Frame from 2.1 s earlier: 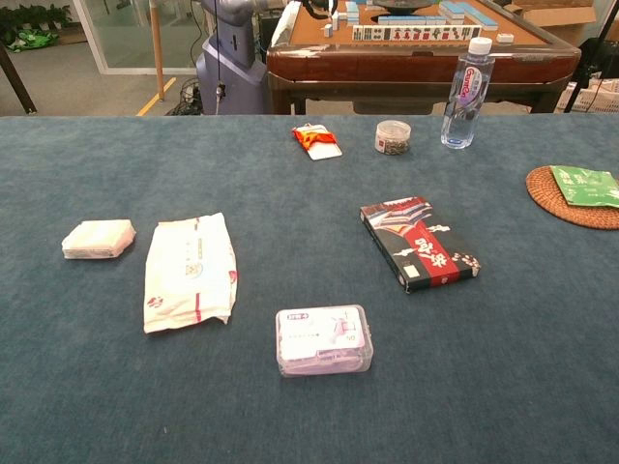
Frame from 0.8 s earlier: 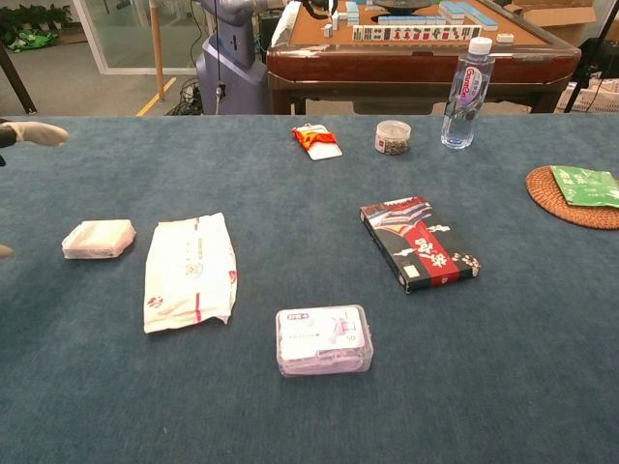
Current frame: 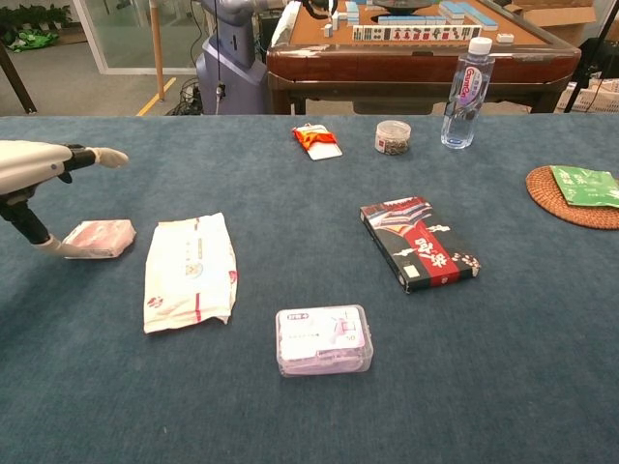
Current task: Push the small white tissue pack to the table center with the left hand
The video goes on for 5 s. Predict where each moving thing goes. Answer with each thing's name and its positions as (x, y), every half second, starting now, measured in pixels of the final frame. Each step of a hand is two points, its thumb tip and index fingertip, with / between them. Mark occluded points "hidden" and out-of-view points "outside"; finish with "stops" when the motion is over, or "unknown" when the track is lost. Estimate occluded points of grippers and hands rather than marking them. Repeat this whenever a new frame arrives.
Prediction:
small white tissue pack: (99, 239) (99, 238) (99, 233) (96, 222) (94, 217) (94, 217) (94, 217) (108, 212) (131, 205) (147, 199) (158, 195)
five-fingered robot hand: (88, 253)/(126, 160) (105, 252)/(144, 165) (112, 243)/(142, 159) (110, 223)/(139, 142) (82, 215)/(114, 132) (46, 221)/(79, 138) (54, 227)/(86, 149) (77, 222)/(111, 145) (105, 215)/(139, 139) (126, 210)/(161, 136) (132, 203)/(166, 128)

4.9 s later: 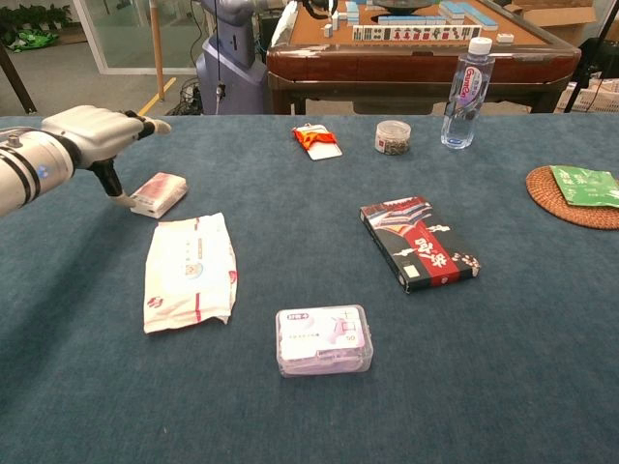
small white tissue pack: (158, 195) (158, 195) (162, 195) (182, 194) (205, 194) (222, 191) (231, 190) (231, 190) (231, 190) (233, 190) (245, 188)
five-fingered robot hand: (135, 204)/(169, 129) (120, 199)/(153, 125) (129, 195)/(159, 121) (160, 197)/(187, 124) (185, 198)/(213, 124) (208, 200)/(237, 124) (216, 199)/(248, 123) (193, 187)/(224, 111) (198, 191)/(229, 117) (213, 193)/(247, 121) (231, 189)/(262, 114)

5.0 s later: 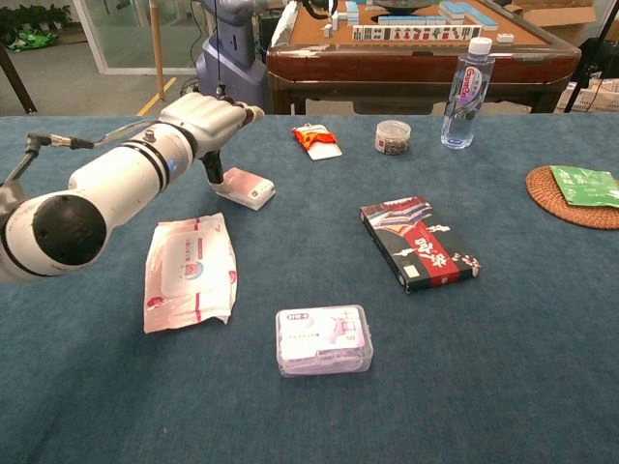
small white tissue pack: (245, 188) (245, 188) (245, 188) (245, 188) (245, 188) (247, 189) (261, 191) (280, 196) (295, 200) stops
five-fingered robot hand: (231, 189)/(262, 114) (198, 174)/(228, 100) (166, 184)/(186, 139) (166, 195)/(181, 160) (188, 205)/(202, 174) (202, 205)/(215, 177) (222, 206)/(233, 181) (241, 211)/(254, 188) (255, 205)/(270, 181) (265, 201)/(277, 172) (281, 209)/(294, 180)

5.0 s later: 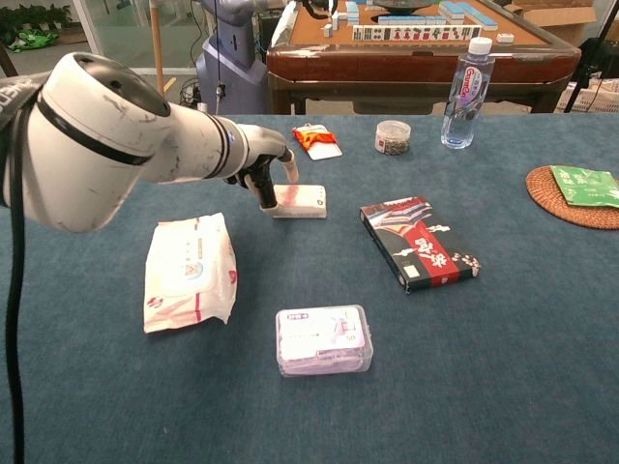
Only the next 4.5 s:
small white tissue pack: (298, 201) (299, 208) (299, 226) (297, 229) (296, 237) (286, 254) (283, 264) stops
five-fingered robot hand: (281, 209)/(294, 180) (286, 224)/(301, 196) (283, 243)/(303, 215) (284, 232)/(304, 200) (274, 249)/(297, 219) (257, 264)/(286, 232) (251, 257)/(287, 223) (219, 195)/(260, 143) (133, 161)/(189, 74) outside

